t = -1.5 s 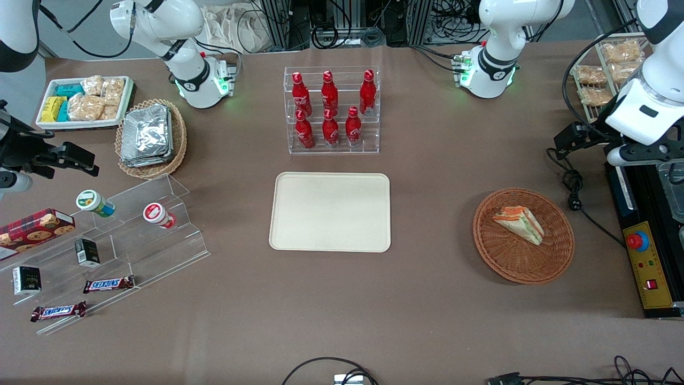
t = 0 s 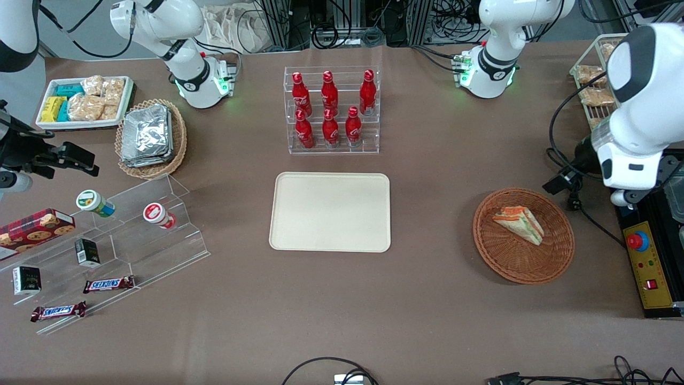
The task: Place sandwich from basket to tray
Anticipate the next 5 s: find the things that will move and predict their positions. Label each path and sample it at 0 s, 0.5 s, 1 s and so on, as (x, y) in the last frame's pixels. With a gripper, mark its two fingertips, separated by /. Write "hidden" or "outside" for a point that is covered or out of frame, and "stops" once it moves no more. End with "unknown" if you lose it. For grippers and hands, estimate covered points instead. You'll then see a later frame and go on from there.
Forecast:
wrapped triangular sandwich: (520, 224) (520, 224) (520, 224) (520, 224) (520, 224) (520, 224) (524, 220) (523, 210) (481, 204) (427, 201) (395, 207)
gripper: (547, 189)/(574, 165) (538, 207)/(557, 183) (525, 221)/(541, 198) (517, 229)/(532, 206) (513, 229)/(527, 206) (514, 224)/(521, 213) (519, 218)/(522, 214) (533, 199)/(538, 196) (481, 189)/(488, 187) (411, 185)/(417, 185) (382, 192)/(388, 192)

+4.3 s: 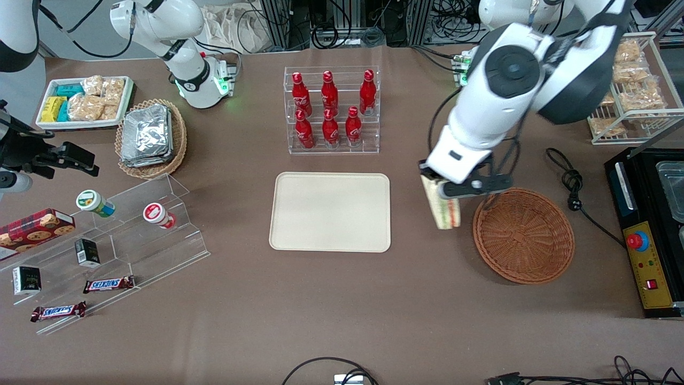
wrapped triangular sandwich: (441, 199) (409, 205) (379, 210) (373, 214) stops
gripper: (439, 182)/(445, 181) (393, 189)/(399, 189) (376, 193)/(381, 193) (370, 201)/(375, 201) (367, 202)/(376, 202) (355, 204)/(382, 200) (355, 205)/(384, 197) (393, 204)/(425, 194) (467, 201)/(504, 192) (521, 188)/(563, 184) (550, 169)/(595, 168)

